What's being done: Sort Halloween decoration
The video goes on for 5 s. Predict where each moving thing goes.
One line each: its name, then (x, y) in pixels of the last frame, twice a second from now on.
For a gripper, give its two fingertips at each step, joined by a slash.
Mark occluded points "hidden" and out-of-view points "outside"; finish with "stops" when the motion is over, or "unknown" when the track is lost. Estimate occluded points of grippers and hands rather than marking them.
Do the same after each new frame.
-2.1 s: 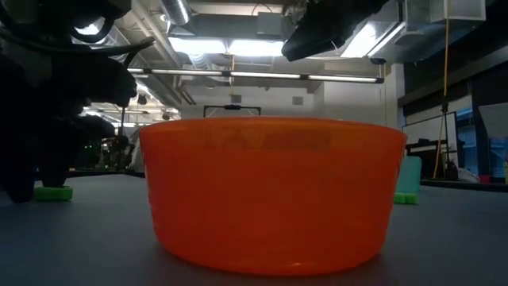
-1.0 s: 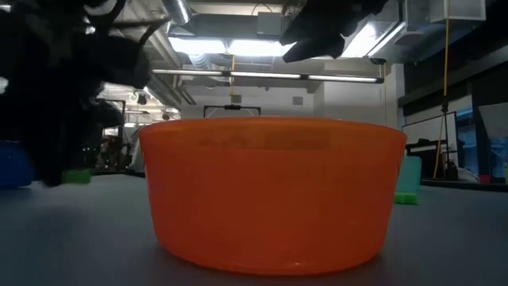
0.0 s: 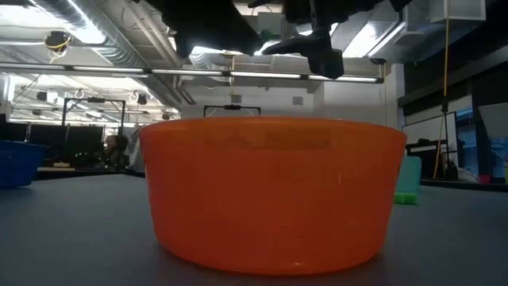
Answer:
robot's right gripper: (251, 6)/(263, 51) (256, 18)/(266, 51) (260, 31)/(263, 41) (261, 32)/(263, 39) (313, 67)/(315, 74) outside outside outside outside outside (478, 32)/(425, 69)

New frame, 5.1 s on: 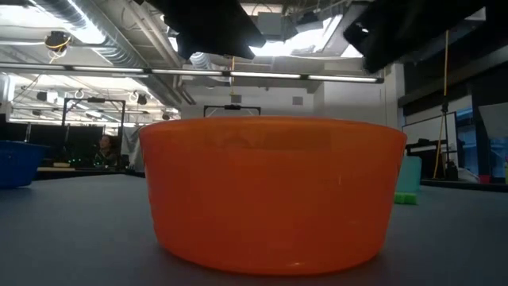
robot's left gripper: (257, 55)/(263, 43) (245, 43)/(247, 28) (196, 15)/(193, 1) (189, 19)/(186, 7) (187, 28)/(185, 15) stops
robot's right gripper: (410, 45)/(376, 69) (344, 89)/(323, 94) (353, 169)/(327, 164) (357, 209)/(329, 199) (348, 204)/(323, 199) (345, 199)/(318, 195) (345, 201)/(319, 196) (351, 215)/(324, 210) (346, 215)/(330, 211) (340, 214)/(336, 213) (320, 161)/(316, 161)

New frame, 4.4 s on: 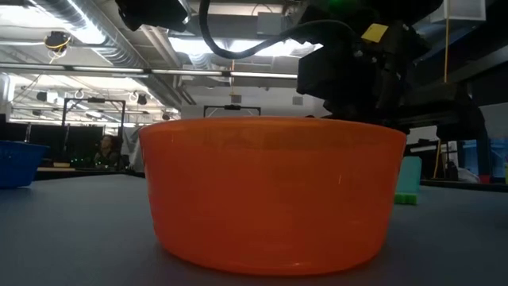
robot's right gripper: (340, 214)/(336, 213) (326, 183)/(322, 183) (291, 57)/(287, 60) (291, 2)/(284, 7) outside/(267, 18) (305, 3)/(260, 34) (305, 129)/(285, 130) (299, 180)/(283, 178) (313, 195)/(290, 191) (298, 201)/(280, 195) (292, 199)/(283, 196)

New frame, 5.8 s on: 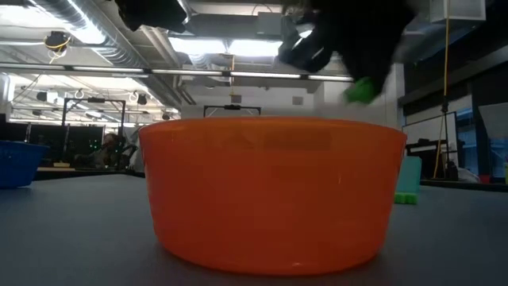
robot's right gripper: (369, 99)/(367, 100) outside outside outside (418, 68)/(400, 68) (328, 115)/(334, 118) (320, 148)/(332, 152) (325, 175)/(338, 176) (320, 185)/(334, 186) (322, 186)/(336, 187) (323, 190)/(337, 190)

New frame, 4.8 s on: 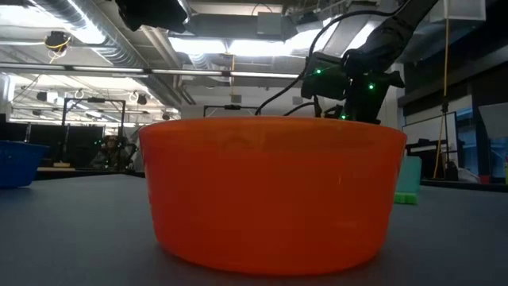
robot's left gripper: (187, 30)/(185, 18) (187, 31)/(185, 19) (188, 31)/(186, 20) (189, 32)/(189, 21) (189, 32)/(189, 21) (190, 29)/(188, 18) outside outside outside outside outside
robot's right gripper: (323, 186)/(337, 187) (324, 193)/(337, 194) (327, 194)/(331, 194) (309, 183)/(314, 185) (240, 112)/(244, 120) (221, 39)/(223, 51) outside outside outside outside outside

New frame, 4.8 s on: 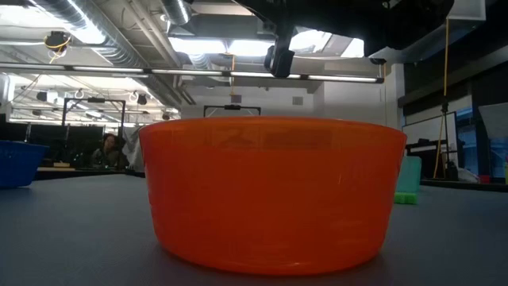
robot's right gripper: outside outside outside outside outside/(222, 1) outside/(223, 10) outside/(223, 19) outside/(222, 23) outside/(222, 22) (208, 18)/(213, 45) (216, 94)/(230, 102)

